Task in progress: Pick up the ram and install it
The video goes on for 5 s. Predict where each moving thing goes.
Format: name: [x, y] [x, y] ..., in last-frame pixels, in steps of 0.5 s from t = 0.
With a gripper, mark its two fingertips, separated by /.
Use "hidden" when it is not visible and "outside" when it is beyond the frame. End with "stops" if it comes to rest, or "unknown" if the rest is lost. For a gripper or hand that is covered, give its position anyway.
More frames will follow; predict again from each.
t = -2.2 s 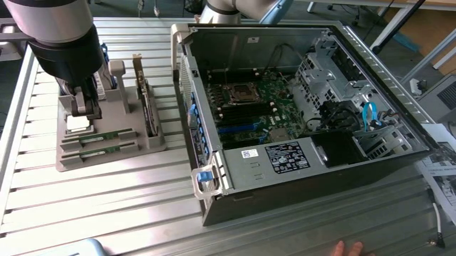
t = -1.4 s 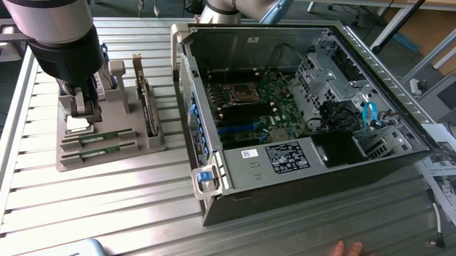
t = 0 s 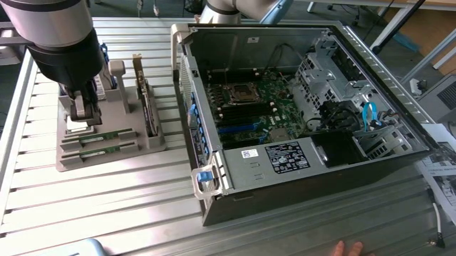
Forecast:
gripper: [88, 130]/[86, 135] [87, 131]/[85, 137] [87, 132]/[85, 137] [88, 134]/[86, 140] [89, 137]/[87, 142] [91, 140]/[89, 145] [92, 142]/[90, 148] [93, 145]/[91, 150] [93, 147]/[92, 152] [94, 149]/[92, 154] [95, 150]/[93, 156]

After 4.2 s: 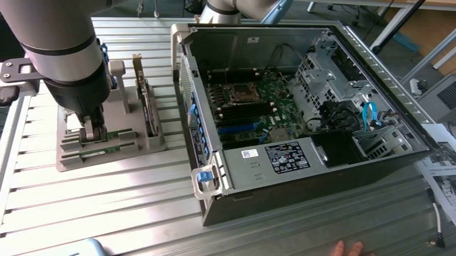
gripper: [94, 147]/[92, 153] [94, 149]/[93, 155] [95, 151]/[93, 156] [95, 151]/[93, 157] [95, 151]/[93, 157] [97, 151]/[95, 157] [98, 151]/[96, 157] [98, 151]/[96, 157] [99, 152]/[97, 158] stops

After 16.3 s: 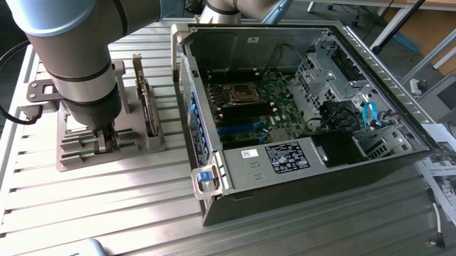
green RAM stick: [99, 151] [99, 151] [98, 150] [98, 149] [97, 148] [97, 147] [96, 146] stops
gripper: [103, 161]/[103, 162] [103, 161]/[103, 161] [103, 160]/[102, 160] [102, 159]/[102, 160] [101, 158]/[101, 158] [100, 156]/[100, 156] [99, 154]/[99, 155] stops

